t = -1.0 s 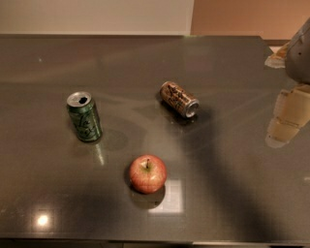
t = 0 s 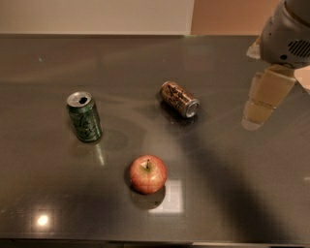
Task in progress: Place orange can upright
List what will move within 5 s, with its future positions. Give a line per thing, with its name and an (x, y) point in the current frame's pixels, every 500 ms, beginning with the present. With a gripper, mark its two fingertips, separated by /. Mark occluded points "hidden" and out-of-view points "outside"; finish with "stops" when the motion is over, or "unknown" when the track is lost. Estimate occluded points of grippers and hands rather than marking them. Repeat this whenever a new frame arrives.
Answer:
orange soda can: (180, 99) (180, 99) (180, 99) (180, 99) (180, 99) (180, 99) (180, 99) (181, 99) (182, 98) (180, 93) (178, 88)
robot gripper: (250, 126)/(249, 53) (210, 100)/(224, 46) (183, 91)/(213, 51) (167, 89)/(208, 58) (160, 91)/(202, 65) (153, 93)/(197, 72) (154, 95)/(192, 78) (159, 97)/(188, 83) (164, 98)/(184, 88) (162, 91)/(180, 81) (160, 85)/(175, 74)

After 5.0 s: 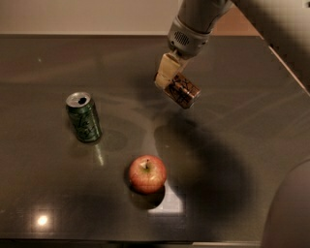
orange soda can: (178, 88) (178, 88) (177, 88) (180, 89) (187, 94) (193, 99) (194, 102) (195, 105) (195, 108) (195, 109) (195, 110)
robot gripper: (160, 85)/(175, 74) (162, 86)/(174, 71) (164, 87)/(173, 69) (169, 89)/(176, 68) (178, 93)/(185, 73) (186, 97)/(193, 77) (188, 101)/(195, 80) (189, 105)/(196, 82) (190, 108)/(197, 85) (192, 114)/(200, 85) (196, 131)/(208, 78)

